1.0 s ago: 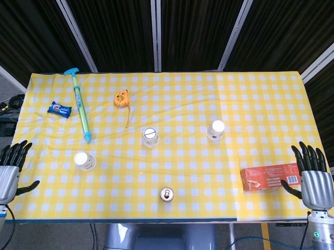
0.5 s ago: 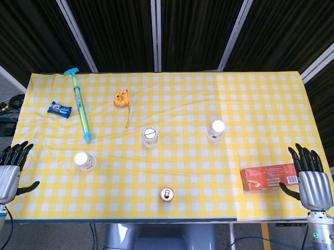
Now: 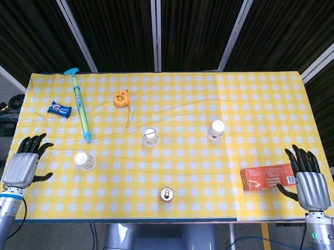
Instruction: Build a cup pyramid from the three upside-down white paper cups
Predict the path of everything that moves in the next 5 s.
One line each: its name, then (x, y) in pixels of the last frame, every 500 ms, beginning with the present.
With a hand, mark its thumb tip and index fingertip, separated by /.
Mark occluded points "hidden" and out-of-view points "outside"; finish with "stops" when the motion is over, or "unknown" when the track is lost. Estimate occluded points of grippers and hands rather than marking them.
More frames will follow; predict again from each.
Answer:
white paper cup: (85, 161) (85, 161) (86, 161) (95, 152) (114, 135) (134, 134) stops
left hand: (53, 173)/(53, 144) (72, 169)/(75, 146) (79, 167)/(83, 149) (89, 158)/(94, 142) (108, 141)/(114, 126) (128, 139)/(134, 124) (128, 144)/(137, 116) (97, 154)/(100, 120) (59, 172)/(58, 135) stops
right hand: (277, 184)/(285, 149) (278, 184)/(287, 149) (278, 184)/(286, 149) (278, 184)/(287, 149) (280, 182)/(289, 148) (285, 180)/(297, 146) (286, 182)/(298, 147) (280, 181)/(290, 146) (248, 155)/(249, 122) (222, 144)/(221, 119) (220, 139)/(218, 115)

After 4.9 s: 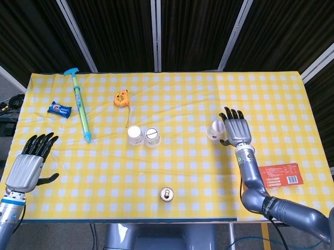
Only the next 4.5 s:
white paper cup: (215, 130) (215, 130) (215, 129) (212, 128) (193, 124) (162, 126) (148, 129) (142, 130) stops
left hand: (58, 174)/(57, 136) (59, 173)/(59, 136) (60, 174)/(60, 137) (60, 174)/(60, 137) (59, 174)/(58, 136) (58, 173)/(56, 134) (57, 173)/(54, 134) (55, 172)/(52, 133) (55, 172)/(53, 133) (52, 170)/(49, 131)
right hand: (220, 140)/(219, 115) (217, 134)/(215, 117) (217, 132)/(213, 117) (214, 131)/(210, 117) (197, 128)/(191, 113) (167, 132)/(160, 116) (152, 135)/(146, 119) (146, 135)/(139, 120) (146, 139)/(138, 120) (152, 139)/(144, 114)

